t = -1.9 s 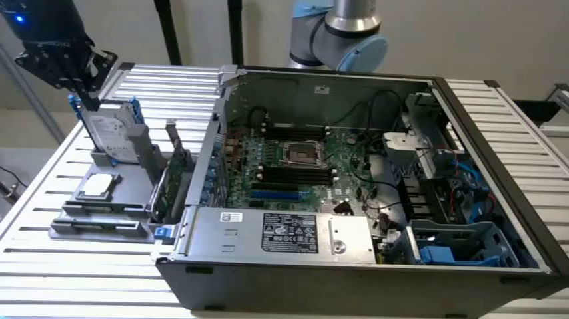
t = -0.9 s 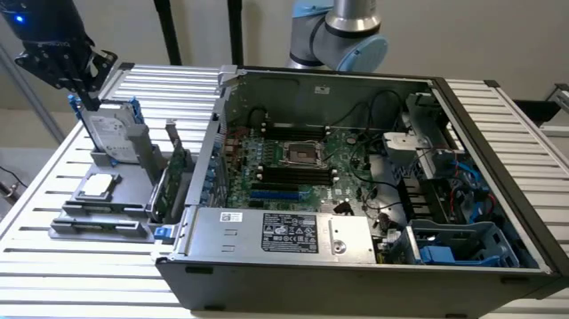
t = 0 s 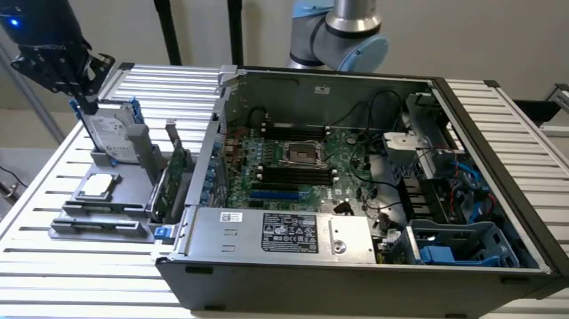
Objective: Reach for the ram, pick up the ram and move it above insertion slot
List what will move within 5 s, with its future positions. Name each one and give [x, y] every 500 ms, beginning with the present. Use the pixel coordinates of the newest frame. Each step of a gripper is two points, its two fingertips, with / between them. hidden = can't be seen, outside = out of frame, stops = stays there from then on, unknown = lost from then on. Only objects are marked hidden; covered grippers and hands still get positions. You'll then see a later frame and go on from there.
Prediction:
gripper: [93, 109]/[92, 109] [88, 117]/[87, 117] [81, 126]/[81, 126] [74, 137]/[74, 137] [66, 148]/[66, 148] [62, 155]/[61, 155] stops

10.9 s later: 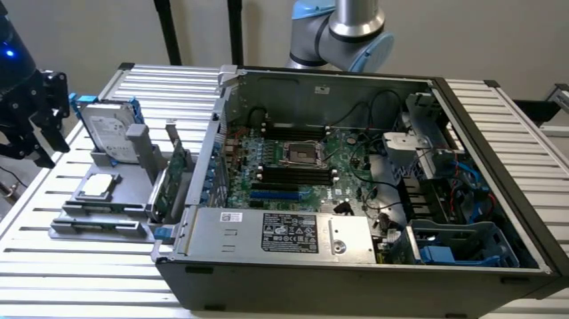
gripper: [60, 152]/[50, 164] [63, 153]/[50, 168] [66, 157]/[53, 172] [69, 162]/[56, 177] [71, 167]/[59, 181] [74, 171]/[62, 186] [77, 176]/[65, 190] [79, 180]/[67, 194] [81, 184]/[70, 199] [83, 188]/[73, 203] [86, 193]/[75, 207]

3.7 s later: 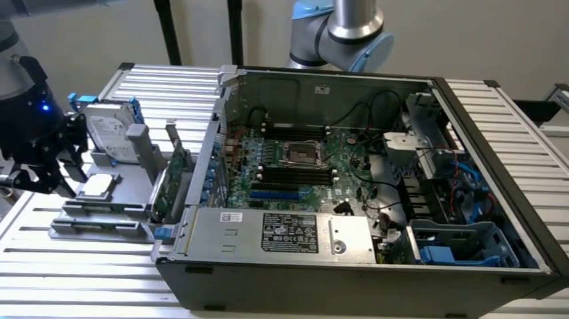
gripper: [80, 182]/[69, 196] [82, 186]/[71, 200] [84, 190]/[74, 205] [86, 195]/[76, 209] [88, 199]/[78, 213] [90, 203]/[80, 217] [91, 207]/[82, 221] [92, 210]/[84, 224] [94, 212]/[87, 227] [97, 214]/[90, 229] [99, 216]/[92, 231]

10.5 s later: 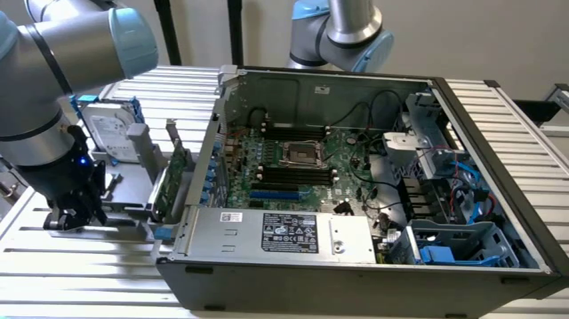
green RAM stick: [95, 222] [92, 218] [86, 211] [83, 204] [82, 194] [83, 185] [86, 174] [89, 164] [92, 153] [108, 147] [124, 142]
gripper: [99, 223]/[98, 225] [96, 219]/[95, 221] [91, 212]/[90, 214] [86, 204]/[85, 206] [86, 195]/[85, 197] [88, 185]/[87, 187] [91, 175]/[90, 177] [95, 164]/[94, 166] [102, 152]/[101, 153] [117, 141]/[116, 143] [133, 134]/[132, 136]

